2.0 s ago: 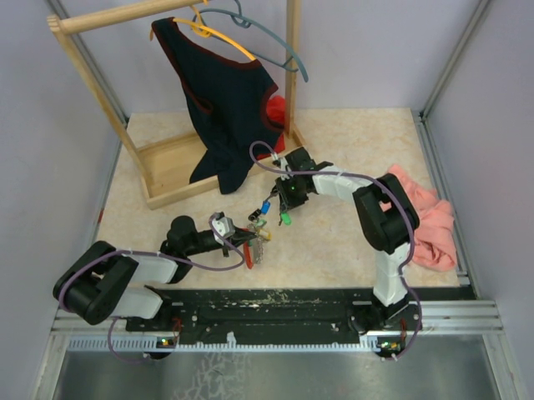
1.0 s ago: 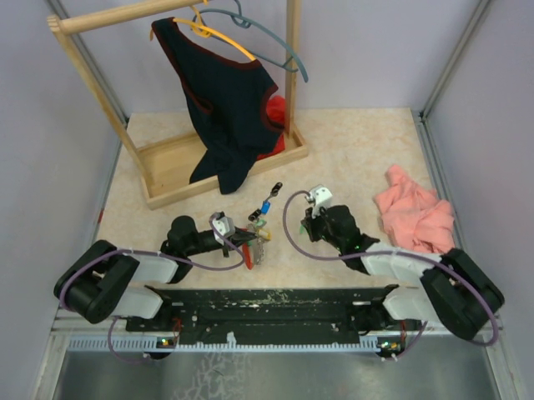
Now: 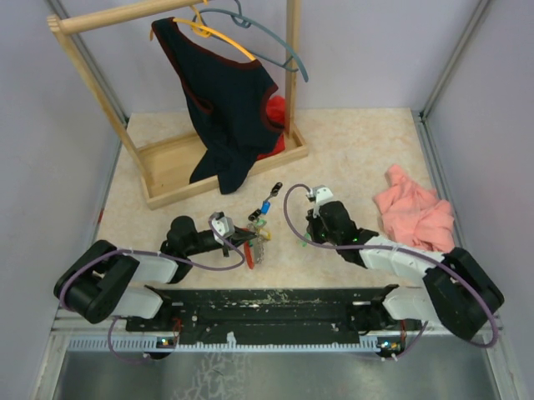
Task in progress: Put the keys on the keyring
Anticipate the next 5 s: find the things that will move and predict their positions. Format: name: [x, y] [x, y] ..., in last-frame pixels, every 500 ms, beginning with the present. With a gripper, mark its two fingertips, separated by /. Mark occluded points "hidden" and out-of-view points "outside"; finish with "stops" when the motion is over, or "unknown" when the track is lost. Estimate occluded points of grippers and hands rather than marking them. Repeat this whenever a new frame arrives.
key with green tag: [306, 238] hidden hidden hidden hidden hidden [250, 247] stops
robot's right gripper: [308, 229]/[309, 228] [296, 219]/[297, 218] [278, 222]/[283, 217] [264, 230]/[265, 225] [262, 239]/[262, 235] [260, 241]/[260, 239] [258, 237]/[258, 236] stops

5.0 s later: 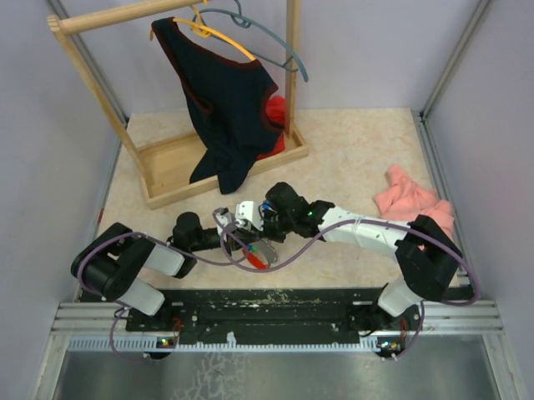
key with green tag: [251, 248] [250, 248] [250, 248] hidden [301, 229] [301, 229] [300, 228] [302, 227] [304, 226] hidden hidden
robot's right gripper: [260, 236]/[260, 236] [265, 229]/[267, 222] [271, 247]/[274, 243] [265, 253]/[268, 248] [286, 229]/[291, 224] [291, 220]/[295, 216] [288, 221]/[292, 217] [293, 223]/[296, 220] [295, 221]/[295, 221] [284, 233]/[284, 233] [278, 245]/[278, 245]

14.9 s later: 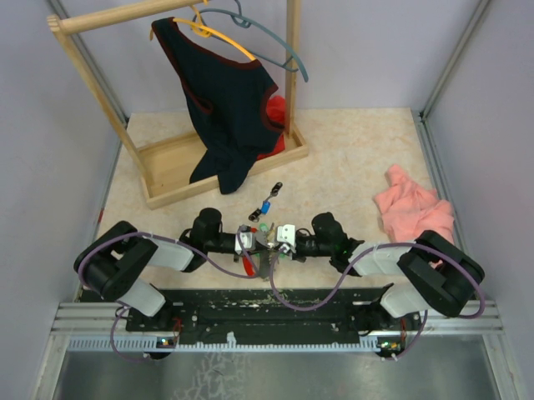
key with green tag: [282, 253] [280, 255] [279, 256] hidden hidden hidden [262, 252] stops
robot's left gripper: [269, 251]/[269, 251] [269, 253]/[269, 253] [269, 253]/[269, 253] [267, 250]/[267, 250] [265, 246]/[265, 246] [263, 239]/[264, 243] [265, 237]/[265, 243] [270, 243]/[270, 243] [269, 242]/[269, 242] stops
robot's right gripper: [273, 250]/[273, 250] [272, 252]/[272, 252] [271, 252]/[271, 252] [270, 251]/[270, 251] [269, 247]/[269, 246] [272, 239]/[272, 239] [271, 241]/[271, 240] [270, 241]/[270, 241] [276, 243]/[276, 242] [274, 246]/[274, 245] [275, 243]/[276, 240]

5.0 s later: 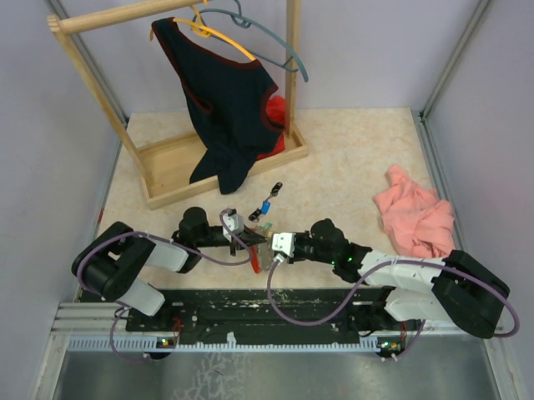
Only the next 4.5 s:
robot's right gripper: [276, 243]/[276, 239] [272, 247]/[273, 239] [269, 250]/[271, 240] [270, 255]/[273, 243] [267, 253]/[269, 245] [265, 251]/[267, 245] [270, 246]/[270, 245] [273, 237]/[274, 236] [274, 233]/[274, 232] [270, 232]/[270, 231]

